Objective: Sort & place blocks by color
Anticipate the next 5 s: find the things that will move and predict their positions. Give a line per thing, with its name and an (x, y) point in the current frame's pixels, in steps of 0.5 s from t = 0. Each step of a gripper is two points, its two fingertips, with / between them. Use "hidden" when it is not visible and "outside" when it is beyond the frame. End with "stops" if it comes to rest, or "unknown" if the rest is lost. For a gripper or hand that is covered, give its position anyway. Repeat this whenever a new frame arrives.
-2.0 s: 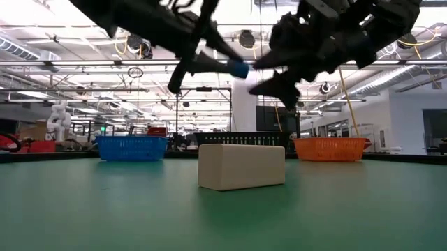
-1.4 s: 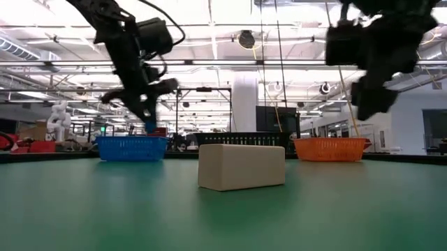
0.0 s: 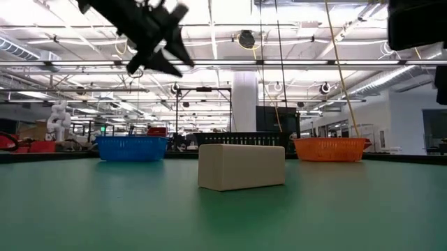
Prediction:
robot's left gripper: (183, 79)/(193, 71) (197, 10)/outside outside (187, 3)/outside (187, 3)/outside (187, 3)/outside (187, 5)/outside (187, 5)/outside (187, 6)/outside (189, 10)/outside (190, 14)/outside
robot's right gripper: outside outside outside outside outside (443, 168)/(404, 147) (383, 79)/(370, 91) (403, 134)/(401, 142) (398, 134)/(395, 142) (400, 127)/(396, 143) (392, 138)/(401, 159)

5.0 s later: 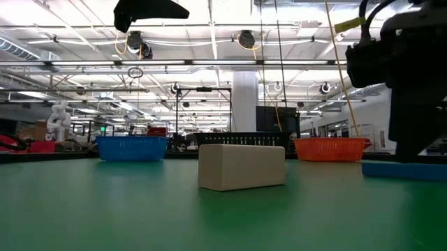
long blue block: (406, 172) (406, 172) (411, 172) (356, 113) hidden hidden hidden hidden hidden hidden hidden
robot's left gripper: (190, 14)/outside (191, 20)/(199, 3) (190, 23)/(198, 6) (190, 23)/(198, 4) (219, 23)/(229, 3) outside outside outside outside outside (204, 82)/(212, 79)
robot's right gripper: (392, 138)/(401, 159) (375, 167)/(383, 177) (379, 185)/(375, 179) (341, 126)/(337, 127) outside outside outside outside outside outside/(282, 18) (307, 42)/(291, 68)

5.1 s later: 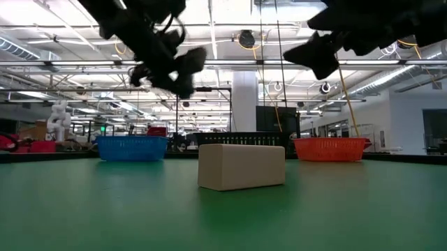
beige block: (241, 167) (241, 167) (241, 167) (241, 167) (241, 167) (242, 166) (246, 161) (240, 56) (231, 35) (227, 26) (229, 17)
robot's left gripper: (190, 91)/(199, 89) (148, 124)/(157, 125) (138, 126)/(150, 127) (165, 120)/(175, 118) (195, 95)/(205, 88) (208, 65)/(217, 53) (198, 34)/(204, 15) (197, 16)/outside outside (214, 6)/outside (216, 16)/outside
robot's right gripper: (305, 28)/(285, 59) (274, 53)/(258, 82) (272, 83)/(255, 107) (296, 66)/(261, 92) (272, 87)/(242, 110) (234, 169)/(219, 168) (232, 172)/(228, 177) (227, 30)/(222, 49) (221, 26)/(216, 42) (212, 13)/(208, 31) outside/(217, 6)

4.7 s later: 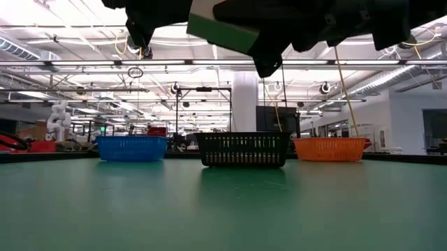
beige block: (226, 21) (231, 15) (237, 8) (236, 9) (240, 40) (240, 93) (238, 135) (238, 149) stops
robot's left gripper: (216, 18)/outside (216, 19)/outside (215, 23)/(218, 1) (216, 19)/outside (221, 28)/(225, 10) (232, 94)/(239, 91) (232, 113)/(238, 110) (229, 100)/(245, 89) (183, 67)/(194, 55) (130, 52)/(141, 39) (118, 42)/(126, 25)
robot's right gripper: (214, 4)/(210, 22) outside/(218, 11) outside/(222, 2) outside outside/(251, 19) outside/(296, 19) (327, 28)/(306, 54) (328, 32)/(307, 56) (331, 37)/(313, 58) (339, 51)/(320, 74) (361, 66)/(334, 89)

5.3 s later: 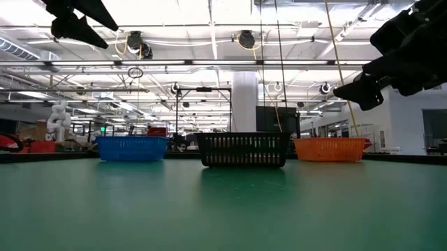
robot's left gripper: (112, 47)/(121, 31) (120, 74)/(128, 54) (130, 85)/(128, 58) (119, 115)/(122, 92) stops
robot's right gripper: (366, 81)/(339, 102) (368, 90)/(341, 108) stops

